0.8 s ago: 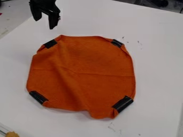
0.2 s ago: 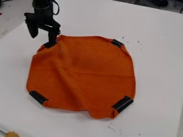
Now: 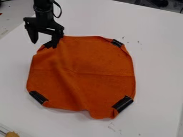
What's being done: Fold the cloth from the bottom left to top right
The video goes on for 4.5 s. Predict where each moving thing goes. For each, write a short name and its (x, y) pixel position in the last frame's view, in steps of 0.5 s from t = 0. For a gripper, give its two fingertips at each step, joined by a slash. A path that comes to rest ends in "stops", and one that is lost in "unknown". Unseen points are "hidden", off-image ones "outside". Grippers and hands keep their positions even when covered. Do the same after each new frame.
orange cloth with black tape: (82, 76) (82, 76) (82, 76) (82, 76) (82, 76) (84, 73) (86, 69) (88, 64) (88, 62) (89, 62)
black robot gripper: (34, 43)/(54, 48) (34, 66)/(57, 67) (34, 84)/(57, 82) (33, 94)/(54, 90) (32, 103)/(50, 99) (38, 94)/(53, 90) (49, 72)/(59, 70) (60, 49)/(66, 50) (68, 41)/(73, 43) (70, 36)/(80, 38)

